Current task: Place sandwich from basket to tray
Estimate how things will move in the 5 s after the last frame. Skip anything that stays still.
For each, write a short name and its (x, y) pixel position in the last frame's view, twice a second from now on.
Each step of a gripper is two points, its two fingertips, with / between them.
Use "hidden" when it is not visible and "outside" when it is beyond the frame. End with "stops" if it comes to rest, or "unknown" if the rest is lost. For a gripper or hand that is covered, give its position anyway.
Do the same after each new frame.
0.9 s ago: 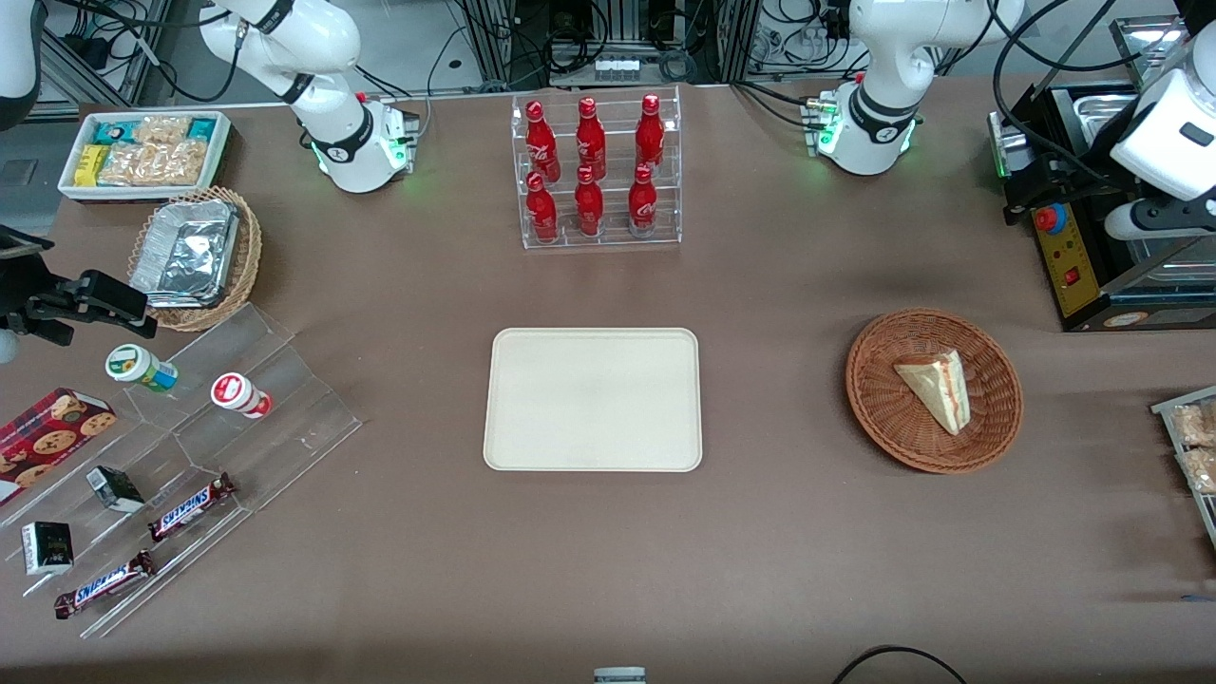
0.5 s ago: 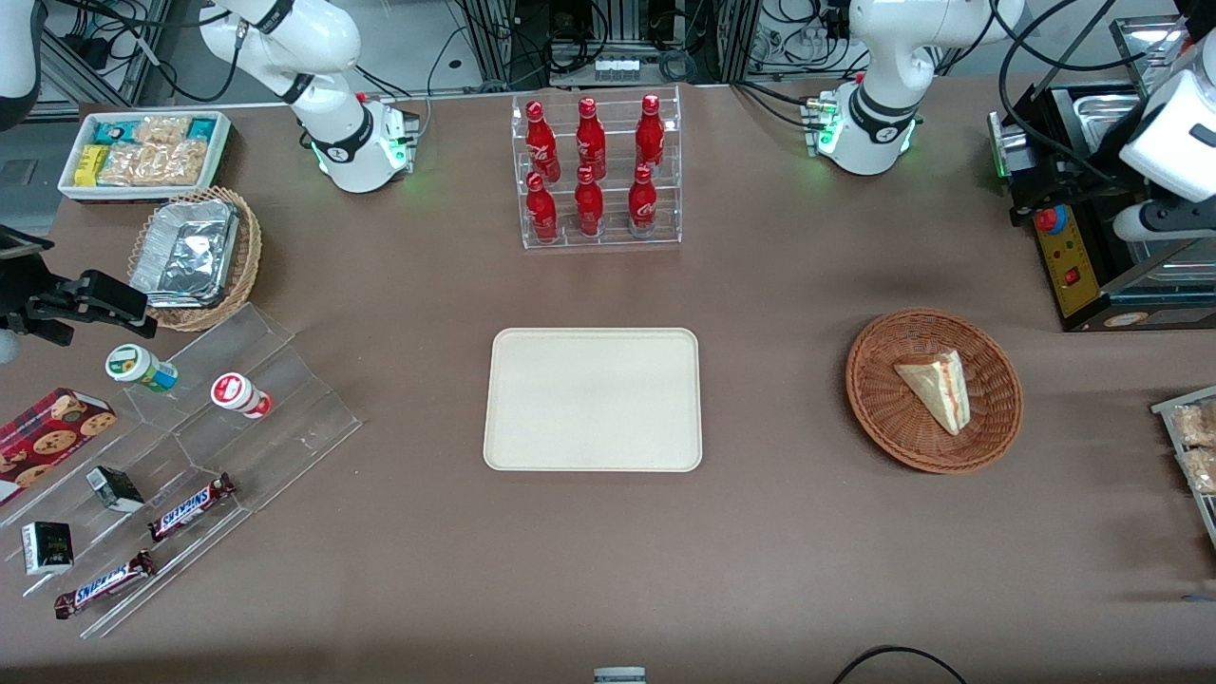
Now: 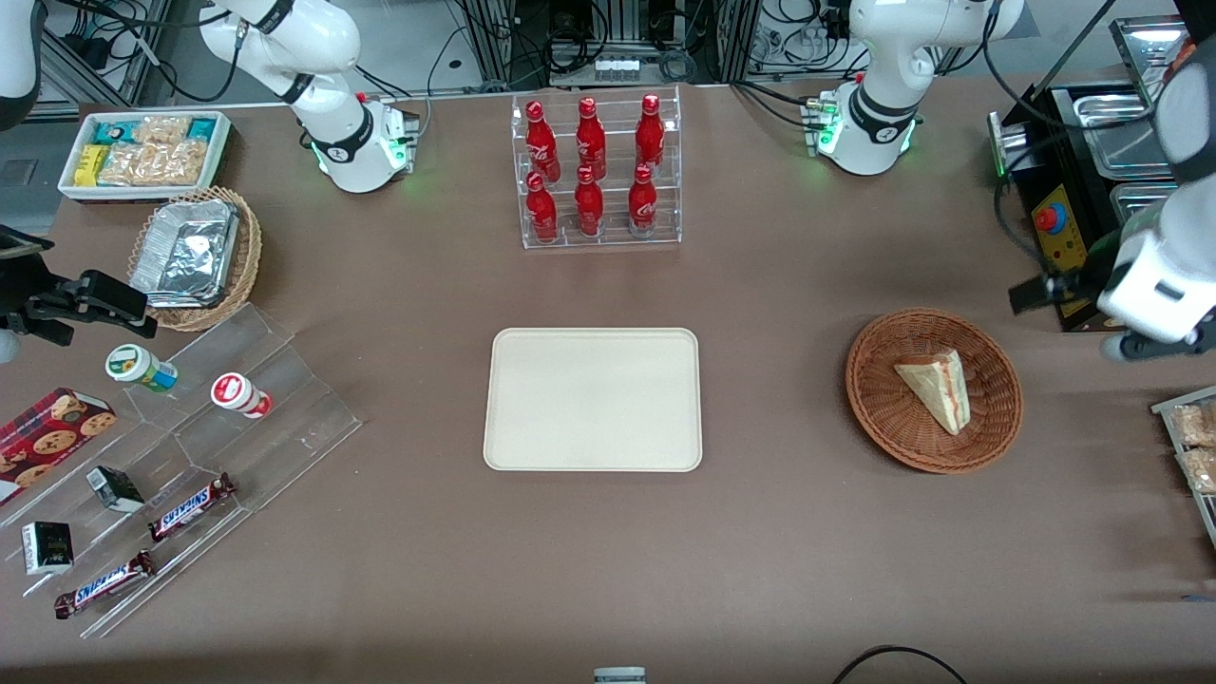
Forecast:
triangular sandwich: (937, 389) (937, 389) (937, 389) (937, 389) (937, 389) (937, 389) (944, 395) (894, 390) (771, 380) (691, 390) (649, 385)
gripper: (1017, 307)/(1090, 293) (977, 372)/(1032, 347) (938, 398)/(982, 370) (928, 390)/(970, 361) (927, 382)/(967, 353) (931, 378)/(958, 355) (942, 377)/(952, 368) (902, 364)/(910, 359) (761, 343)/(770, 339) (680, 366)/(688, 364) (644, 359)/(652, 358)

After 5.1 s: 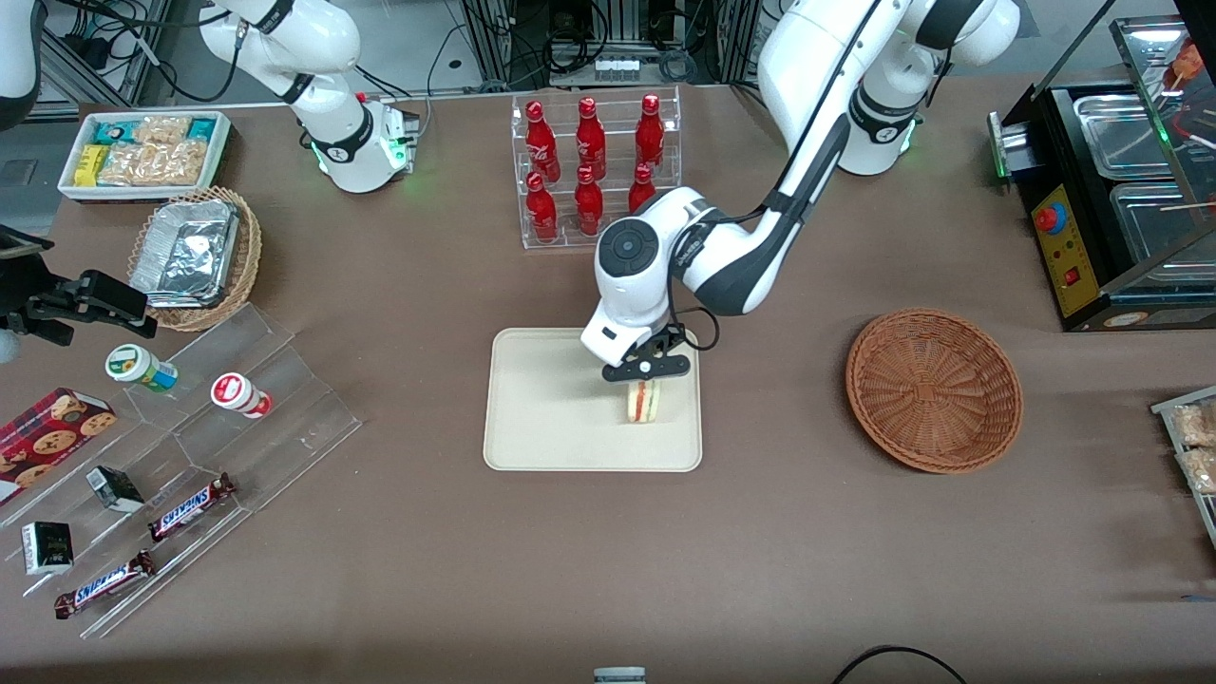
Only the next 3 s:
gripper: (642, 358)/(650, 357) (649, 365)/(657, 364) (648, 374)/(658, 372) (639, 374)/(684, 366) (735, 355)/(797, 332) (819, 318)/(888, 297) (891, 293)/(966, 278)

